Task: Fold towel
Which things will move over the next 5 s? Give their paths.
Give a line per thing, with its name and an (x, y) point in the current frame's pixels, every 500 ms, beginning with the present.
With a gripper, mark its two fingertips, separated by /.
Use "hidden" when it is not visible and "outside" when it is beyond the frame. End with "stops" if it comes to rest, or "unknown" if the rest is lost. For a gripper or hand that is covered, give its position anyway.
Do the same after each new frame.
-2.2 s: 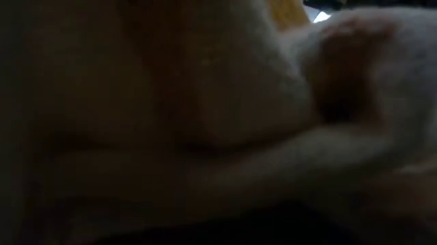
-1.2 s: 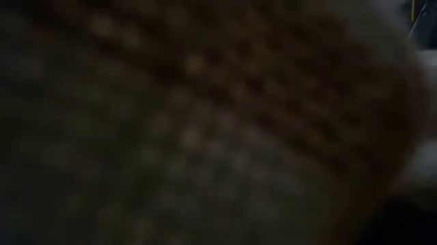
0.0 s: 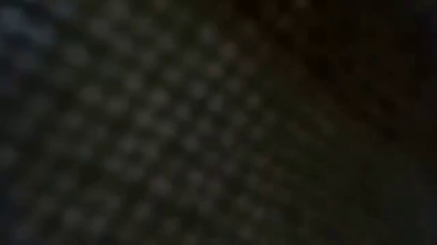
yellow towel: hidden hidden (206, 68) (264, 71) (317, 72) (343, 48) (337, 14) (323, 10) (311, 15) (298, 20) (299, 27)
white patterned towel: (218, 122) (240, 137) (280, 150) (340, 154) (384, 145) (401, 103) (391, 45) (377, 31) (344, 37) (322, 46) (323, 50)
dark grey towel: hidden hidden hidden (258, 189) (313, 176) (315, 127) (303, 67) (298, 45) (298, 43) (294, 48) (294, 51)
robot's left gripper: (152, 151)/(163, 109) (138, 158)/(149, 117) (146, 172)/(164, 138) (205, 176)/(221, 148) (266, 120)/(269, 115) (288, 81)/(290, 76) (287, 29)/(288, 26) (295, 13)/(296, 10) (282, 20)/(283, 19) (271, 27)/(272, 26) (278, 27)/(278, 25)
robot's right gripper: (306, 149)/(339, 174) (271, 157)/(300, 180) (269, 159)/(298, 183) (268, 159)/(272, 163) (245, 132)/(246, 134) (244, 101)/(245, 102) (258, 45)/(259, 46) (268, 25)/(269, 26) (272, 27)/(273, 29) (267, 33)/(268, 34) (274, 32)/(274, 33)

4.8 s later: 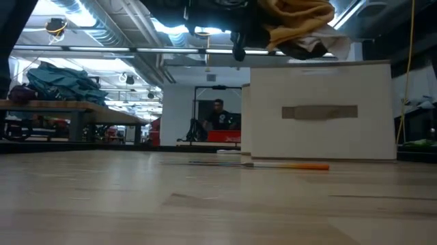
yellow towel: (297, 20) (303, 38) (311, 50) (305, 55) (306, 59) (294, 62) (292, 63) hidden hidden hidden hidden
white patterned towel: (321, 44) (326, 59) (326, 63) (324, 63) (326, 64) (312, 65) (311, 65) hidden hidden hidden hidden
dark grey towel: (294, 46) (294, 60) hidden hidden hidden hidden hidden hidden hidden hidden hidden
beige fabric storage box: (318, 112) (318, 112) (321, 112) (321, 112) (320, 112) (311, 112) stops
robot's left gripper: (274, 23)/(274, 21) (280, 40)/(281, 39) (286, 63)/(286, 62) (284, 84)/(285, 82) (277, 85)/(281, 81) (267, 100)/(274, 96) (258, 80)/(266, 77) (250, 79)/(258, 76) (247, 70)/(254, 66) (232, 49)/(239, 44) (218, 40)/(224, 33)
robot's right gripper: (269, 27)/(269, 28) (281, 45)/(282, 45) (293, 65)/(294, 65) (298, 88)/(298, 88) (305, 93)/(306, 93) (294, 104)/(295, 104) (298, 108)/(299, 108) (301, 109)/(302, 109) (294, 105)/(300, 105) (277, 74)/(284, 76) (282, 115)/(289, 114)

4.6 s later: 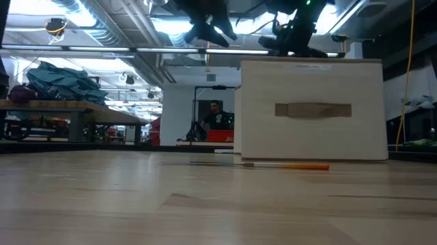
robot's left gripper: (228, 45)/(235, 39) (215, 40)/(221, 32) (214, 35)/(219, 26) (231, 22)/(237, 12) outside outside outside (133, 20)/(124, 4) (126, 60)/(119, 47) (120, 79)/(114, 67) (106, 107)/(99, 98)
robot's right gripper: (276, 77)/(283, 79) (288, 124)/(295, 123) (292, 147)/(299, 145) (273, 82)/(279, 83) outside outside outside (330, 55)/(332, 63) (338, 88)/(340, 95) (359, 132)/(359, 135) (377, 146)/(375, 149)

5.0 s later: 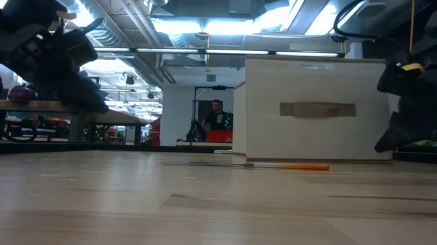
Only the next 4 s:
robot's left gripper: (106, 107)/(99, 98) (86, 123)/(78, 117) (85, 108)/(76, 100) (89, 82)/(80, 71) stops
robot's right gripper: (377, 146)/(375, 149) (375, 127)/(373, 133) (370, 88)/(367, 98) (354, 86)/(353, 96) (344, 76)/(345, 86) (346, 66)/(345, 77) stops

